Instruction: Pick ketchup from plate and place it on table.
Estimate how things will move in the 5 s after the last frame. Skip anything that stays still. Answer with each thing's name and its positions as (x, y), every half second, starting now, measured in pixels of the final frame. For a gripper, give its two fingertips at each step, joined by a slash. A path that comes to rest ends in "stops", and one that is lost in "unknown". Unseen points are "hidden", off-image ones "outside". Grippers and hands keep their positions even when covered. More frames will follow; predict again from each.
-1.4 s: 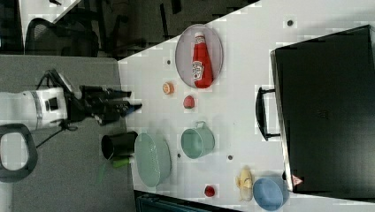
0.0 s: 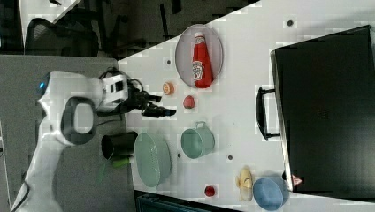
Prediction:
red ketchup bottle: (202, 62) (202, 62) (202, 62) (202, 62) (202, 61) (201, 58) (188, 56) (174, 53) (176, 68) (188, 92) (200, 114)
black robot gripper: (176, 112)/(161, 99) (186, 94)/(171, 86) (197, 75)/(181, 73) (205, 64)/(190, 65) (211, 63)/(196, 64) (211, 61)/(197, 61) (199, 59)/(185, 60) (185, 58)/(172, 59) (188, 74)/(175, 73) (201, 98)/(187, 96) (212, 120)/(198, 117)

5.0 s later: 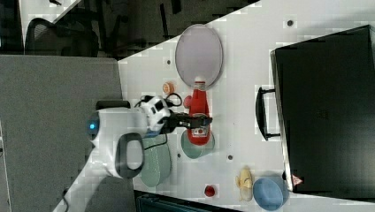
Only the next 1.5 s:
red ketchup bottle: (199, 114) (211, 118) (222, 122) (229, 124)
black robot gripper: (212, 120)/(198, 117) (210, 118)/(194, 113) (208, 115)/(190, 109) (207, 114)/(187, 107)

